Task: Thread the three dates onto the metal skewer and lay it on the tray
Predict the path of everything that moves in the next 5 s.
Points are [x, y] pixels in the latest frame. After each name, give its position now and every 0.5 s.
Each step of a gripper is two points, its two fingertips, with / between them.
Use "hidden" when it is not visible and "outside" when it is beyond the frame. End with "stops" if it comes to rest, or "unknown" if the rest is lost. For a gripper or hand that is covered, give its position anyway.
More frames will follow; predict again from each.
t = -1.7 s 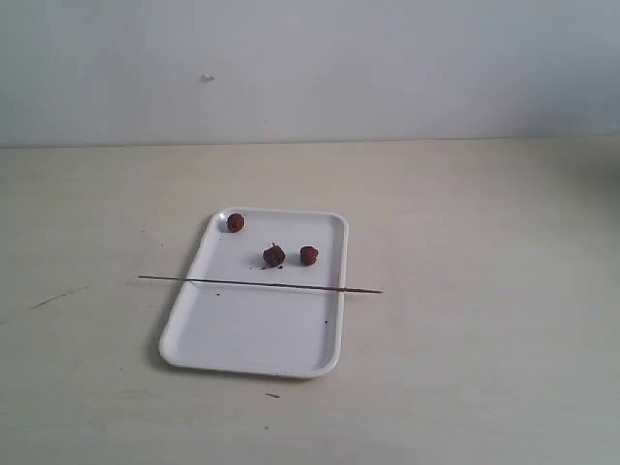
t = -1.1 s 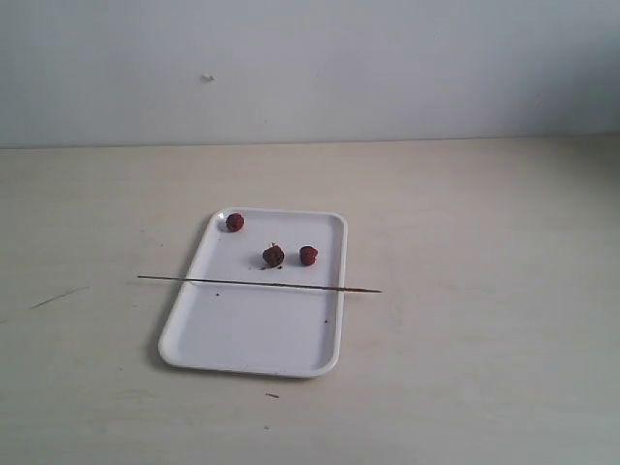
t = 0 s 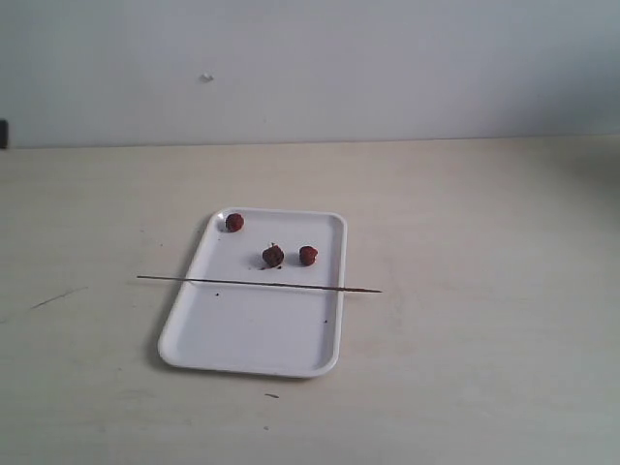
thin metal skewer: [260, 284] [260, 284] [260, 284] [260, 284] [260, 284] [259, 284] [259, 286] [296, 211] [225, 180] [154, 174] [113, 169]
robot's left gripper: outside [170, 256]/[166, 281] [197, 242]/[190, 271] [210, 264]/[204, 291] [211, 269]/[204, 296] [210, 280]/[204, 304] [208, 290]/[207, 292] [235, 221]/[234, 224] [154, 208]/[155, 209] [100, 202]/[102, 204] [87, 202]/[89, 203]

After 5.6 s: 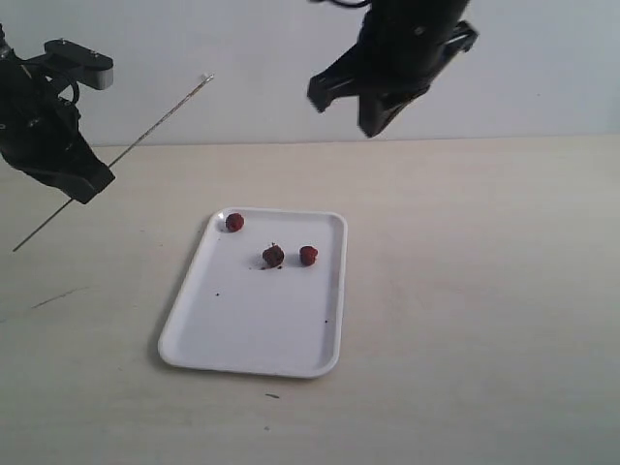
thin metal skewer: [113, 164] [113, 164] [113, 164] [113, 164] [113, 163] [113, 163] [114, 162] [115, 162] [115, 161] [124, 160] [154, 180]
robot's left gripper: [89, 198]/[90, 199] [89, 198]/[91, 199] [89, 198]/[91, 199] [89, 197]/[91, 198] [89, 197]/[91, 198] [89, 197]/[91, 198] [90, 196]/[91, 197] [90, 196]/[92, 197] [92, 196]/[94, 196] [103, 195]/[105, 196] [140, 215]/[142, 216]
robot's right gripper: [363, 132]/[363, 132] [271, 202]/[293, 189] [265, 252]/[298, 237] [248, 250]/[280, 236] [249, 255]/[280, 241] [256, 271]/[286, 257] [259, 268]/[283, 257] [261, 267]/[281, 258] [262, 267]/[281, 259] [257, 252]/[275, 245] [270, 125]/[289, 130]

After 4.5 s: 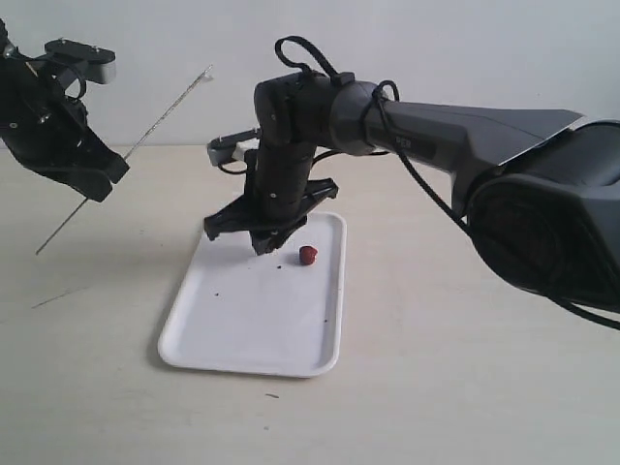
thin metal skewer: [124, 160] [154, 180] [177, 217] [212, 221] [229, 221] [224, 217] [228, 204] [239, 170] [262, 127] [271, 100] [277, 108]
dark brownish-red date: hidden hidden hidden hidden hidden hidden hidden hidden hidden [276, 85] [281, 102]
robot's left gripper: [103, 195]/[105, 196] [140, 215]/[142, 216] [162, 252]/[164, 252] [208, 256]/[209, 255] [221, 262]/[222, 262] [217, 255]/[219, 255] [216, 245]/[217, 245] [228, 219]/[230, 219] [253, 181]/[254, 181] [265, 131]/[266, 131] [265, 144]/[267, 144]
robot's right gripper: [257, 252]/[275, 245] [270, 125]/[289, 130] [269, 94]/[286, 104] [268, 94]/[285, 104] [268, 94]/[285, 104] [268, 94]/[285, 104] [268, 94]/[285, 103] [268, 86]/[285, 96] [271, 81]/[288, 90] [264, 84]/[286, 97] [262, 76]/[306, 96]

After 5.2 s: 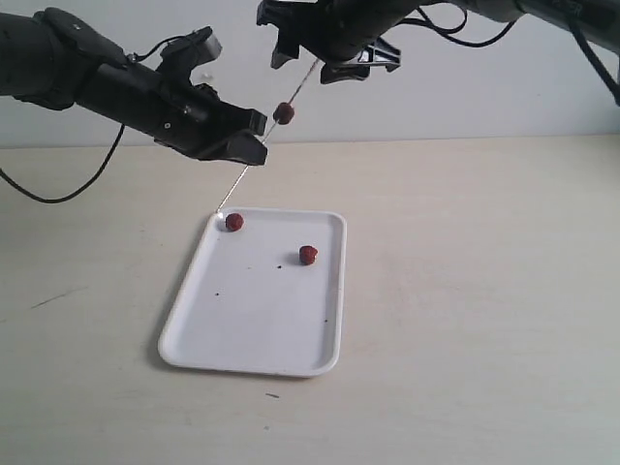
thin metal skewer: [279, 120] [240, 187] [204, 202] [181, 211] [152, 202] [129, 193] [130, 193] [131, 192] [133, 190] [135, 187] [139, 187]
dark brownish-red date: [284, 113] [258, 174] [227, 189] [207, 197] [178, 187] [153, 177] [154, 177] [155, 176] [157, 174] [159, 172] [164, 171]
robot's left gripper: [263, 158]/[264, 158] [223, 211]/[225, 211] [174, 226]/[176, 226] [162, 237]/[163, 237] [143, 226]/[144, 227] [115, 218]/[117, 219] [116, 218]/[117, 218] [120, 215]/[122, 215] stops
robot's right gripper: [275, 62]/[323, 78] [339, 66]/[392, 59] [324, 109]/[371, 96] [313, 167]/[356, 154] [296, 233]/[332, 206] [299, 262]/[319, 226] [293, 253]/[298, 213] [305, 277]/[308, 238] [306, 275]/[308, 239] [306, 279]/[309, 246] [306, 272]/[309, 257]

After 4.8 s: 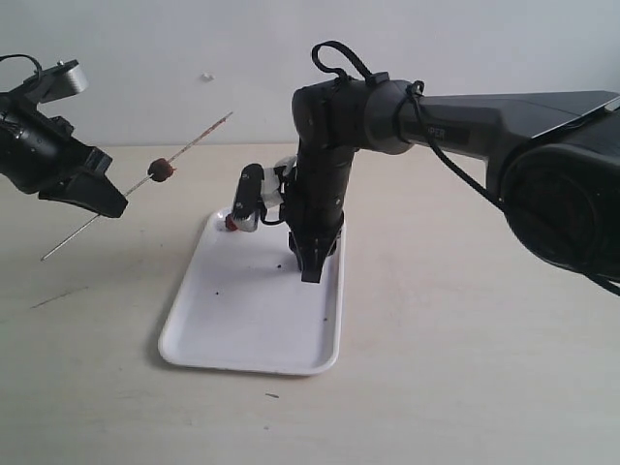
thin metal skewer: [137, 186] [144, 189] [151, 192] [158, 195] [163, 196] [182, 190] [187, 182] [206, 169] [227, 141] [239, 128] [217, 141]
dark brownish-red date: [161, 171] [168, 173] [175, 175] [182, 177] [188, 178] [204, 173] [208, 165] [221, 155] [237, 130] [247, 118] [229, 130]
red date: hidden hidden hidden [295, 135] [281, 107] [277, 96] [277, 96] [273, 97] [264, 99] [262, 101] [245, 113]
robot's left gripper: [123, 213]/[125, 213] [126, 211]/[128, 211] [134, 216]/[135, 216] [146, 223]/[148, 223] [153, 226]/[154, 226] [173, 220]/[174, 219] [174, 214]/[175, 213] [191, 204]/[192, 203] [214, 167]/[215, 166] [226, 158]/[228, 158] [224, 173]/[225, 173]
robot's right gripper: [307, 273]/[308, 257] [303, 268]/[311, 255] [283, 178]/[303, 170] [275, 135]/[296, 139] [265, 102]/[286, 110] [266, 90]/[286, 100] [266, 93]/[286, 102] [261, 92]/[281, 103] [248, 95]/[268, 107] [235, 101]/[259, 114] [224, 93]/[268, 118]

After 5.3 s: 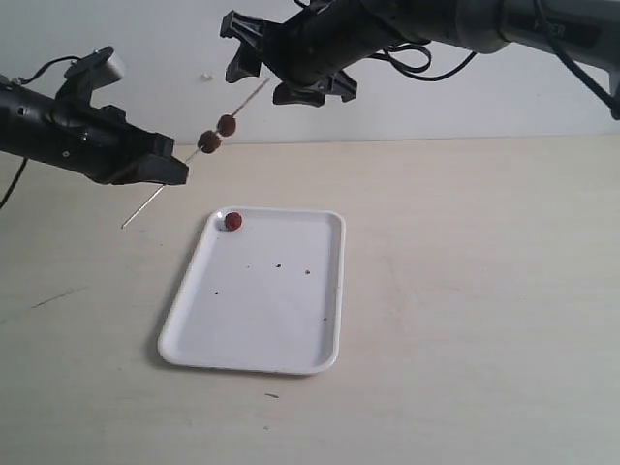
thin metal skewer: [196, 153] [159, 159] [134, 162] [125, 161] [116, 160] stops
dark brownish-red date: [209, 141] [174, 147] [149, 151] [140, 149] [131, 148] stops
red date: [227, 125] [193, 132] [169, 135] [159, 134] [149, 133] stops
robot's left gripper: [185, 177]/[186, 177] [129, 182]/[130, 182] [128, 189]/[129, 188] [126, 188]/[127, 188] [109, 182]/[110, 181] stops
robot's right gripper: [228, 76]/[274, 98] [250, 131]/[297, 131] [236, 207]/[273, 181] [227, 208]/[261, 180] [232, 193]/[271, 179] [225, 210]/[263, 201] [218, 202]/[256, 198] [216, 214]/[253, 212] [215, 211]/[251, 210] [219, 222]/[253, 220] [222, 222]/[250, 221]

